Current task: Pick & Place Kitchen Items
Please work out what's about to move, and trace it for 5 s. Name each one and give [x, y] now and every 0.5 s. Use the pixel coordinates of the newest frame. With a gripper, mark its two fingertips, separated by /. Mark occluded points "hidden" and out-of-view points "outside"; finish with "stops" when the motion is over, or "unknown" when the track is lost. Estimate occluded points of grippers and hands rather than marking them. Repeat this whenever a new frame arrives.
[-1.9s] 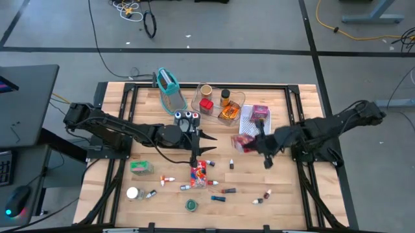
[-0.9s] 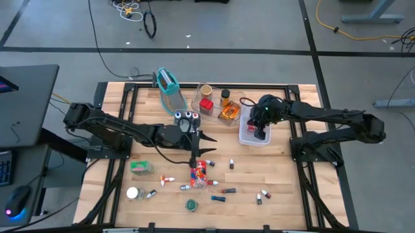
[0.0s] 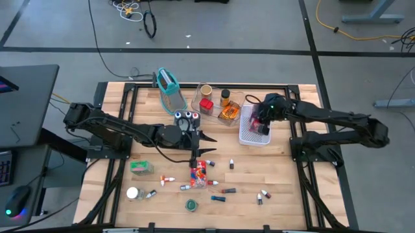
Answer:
robot's left gripper: [217, 141]/[216, 149] [217, 141]/[216, 149] [217, 143]/[216, 151] [214, 147]/[213, 154] [205, 150]/[206, 154] [208, 149]/[208, 152] [212, 158]/[212, 163] [201, 157]/[203, 164] [201, 161]/[201, 167] [202, 162]/[202, 162] [203, 153]/[203, 153]
robot's right gripper: [253, 118]/[254, 114] [247, 118]/[248, 113] [240, 133]/[239, 129] [239, 124]/[239, 120] [239, 121]/[239, 117] [241, 119]/[241, 115] [240, 120]/[240, 116] [240, 120]/[240, 116] [240, 120]/[240, 116] [240, 120]/[240, 116] [237, 130]/[236, 122]

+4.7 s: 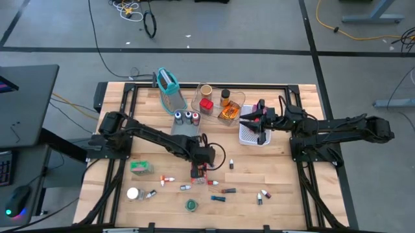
red printed box: [199, 172] [200, 168] [209, 151] [213, 150] [216, 148] [218, 144] [221, 141] [239, 134] [248, 131] [249, 131] [251, 132]
robot's left gripper: [202, 159]/[202, 160] [205, 152]/[205, 153] [210, 144]/[210, 145] [214, 144]/[214, 144] [216, 143]/[216, 143] [216, 140]/[216, 140] [216, 132]/[217, 135] [211, 129]/[213, 134] [187, 116]/[189, 119] [176, 116]/[179, 118] [177, 116]/[179, 118]
robot's right gripper: [239, 122]/[240, 117] [233, 138]/[231, 128] [220, 148]/[219, 140] [217, 147]/[216, 139] [217, 144]/[217, 137] [217, 141]/[217, 140] [222, 135]/[222, 135] [245, 119]/[245, 118] [256, 121]/[256, 120] [257, 129]/[257, 128] [256, 127]/[257, 123]

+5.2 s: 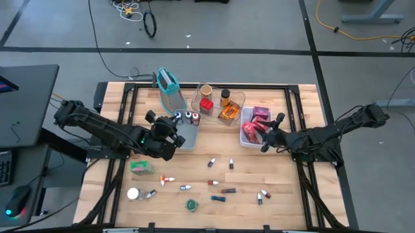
red printed box: [252, 133] [254, 133] [258, 134] stops
robot's left gripper: [177, 116]/[179, 118] [178, 116]/[180, 118] [180, 118]/[182, 120] [183, 147]/[184, 149] [161, 165]/[161, 166] [138, 158]/[139, 160] [138, 161]/[140, 166] [138, 161]/[139, 165] [139, 164]/[141, 169] [144, 166]/[144, 166] [143, 166]/[145, 170]
robot's right gripper: [254, 126]/[256, 121] [245, 137]/[246, 130] [242, 140]/[244, 134] [232, 141]/[233, 134] [231, 141]/[232, 134] [231, 140]/[232, 134] [229, 139]/[229, 132] [228, 144]/[228, 137] stops

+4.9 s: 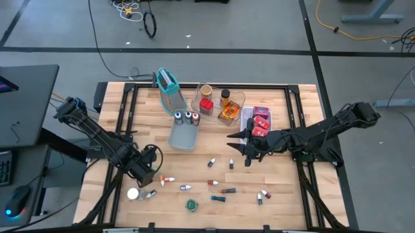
green box: [145, 168] [148, 165] [152, 162] [158, 158] [174, 152] [190, 145] [202, 138] [201, 133] [218, 118] [238, 110] [243, 111]
robot's left gripper: [144, 167]/[145, 170] [145, 163]/[148, 170] [147, 165]/[148, 165] [157, 159]/[157, 159] [179, 157]/[179, 157] [194, 147]/[194, 147] [200, 144]/[200, 144] stops
robot's right gripper: [227, 144]/[227, 137] [227, 144]/[227, 137] [227, 143]/[227, 136] [227, 143]/[227, 136] [216, 153]/[215, 146] [204, 153]/[203, 145] [203, 147]/[203, 140] [204, 141]/[204, 140] [217, 119]/[217, 119] [244, 110]/[244, 110] [245, 114]/[246, 114]

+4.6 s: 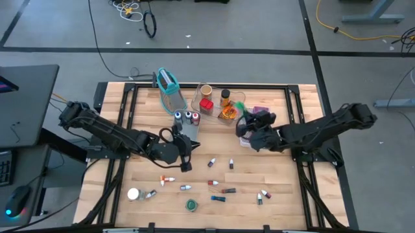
green box: [241, 111] [244, 111] [242, 113] [245, 111] [247, 115] [249, 116] [250, 121] stops
robot's left gripper: [200, 143]/[200, 144] [200, 144]/[200, 146] [200, 144]/[200, 146] [200, 144]/[200, 146] [199, 145]/[199, 146] [200, 145]/[200, 146] [200, 145]/[200, 146] [198, 150]/[198, 151] [197, 162]/[197, 164] [206, 180]/[204, 188] [204, 203]/[202, 212]
robot's right gripper: [244, 111]/[244, 111] [246, 113]/[247, 113] [244, 115]/[244, 115] [247, 111]/[247, 111] [247, 120]/[247, 120] [251, 117]/[252, 117] [252, 112]/[255, 112] [238, 128]/[240, 124] [224, 152]/[223, 146] [222, 154]/[220, 145] [221, 154]/[220, 145]

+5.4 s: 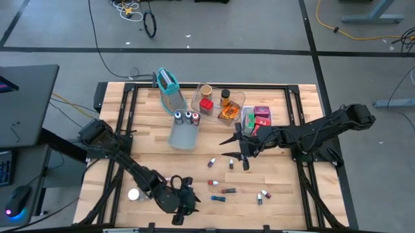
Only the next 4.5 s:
robot's left gripper: [200, 201]/[198, 210] [205, 187]/[204, 196] [202, 189]/[202, 201] [193, 186]/[194, 200] [193, 185]/[194, 198] [193, 184]/[194, 194] [212, 147]/[215, 156] [213, 96]/[218, 103] [212, 93]/[216, 99] [210, 93]/[215, 100]
robot's right gripper: [221, 154]/[219, 145] [221, 154]/[219, 144] [221, 154]/[219, 145] [221, 155]/[219, 146] [221, 155]/[219, 146] [221, 155]/[219, 145] [227, 144]/[226, 135] [247, 133]/[249, 124] stops

